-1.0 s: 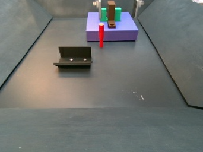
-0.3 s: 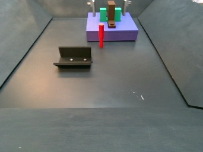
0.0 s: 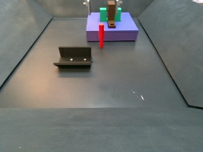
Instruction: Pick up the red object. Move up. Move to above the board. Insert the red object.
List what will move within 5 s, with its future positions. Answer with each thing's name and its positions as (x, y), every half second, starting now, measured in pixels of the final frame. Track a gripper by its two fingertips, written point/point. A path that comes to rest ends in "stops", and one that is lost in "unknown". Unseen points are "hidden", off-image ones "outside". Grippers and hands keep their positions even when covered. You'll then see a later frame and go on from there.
gripper: (90, 13)/(114, 13) (90, 19)/(112, 18) (91, 26)/(111, 25) (91, 31)/(111, 30) (92, 33)/(111, 32) (92, 33)/(111, 33) (98, 33)/(107, 33) (97, 32)/(106, 32) (98, 30)/(106, 30) (98, 22)/(108, 21) outside

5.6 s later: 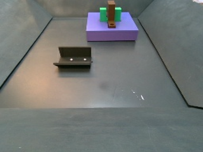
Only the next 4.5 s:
red peg: hidden hidden hidden hidden (115, 3) (114, 5) (113, 9) (113, 13) (112, 17) (112, 21)
gripper: outside outside outside outside outside (109, 3)/(118, 2) (108, 7)/(117, 7) (107, 10)/(116, 10) (108, 14)/(116, 14) (107, 19)/(115, 19)

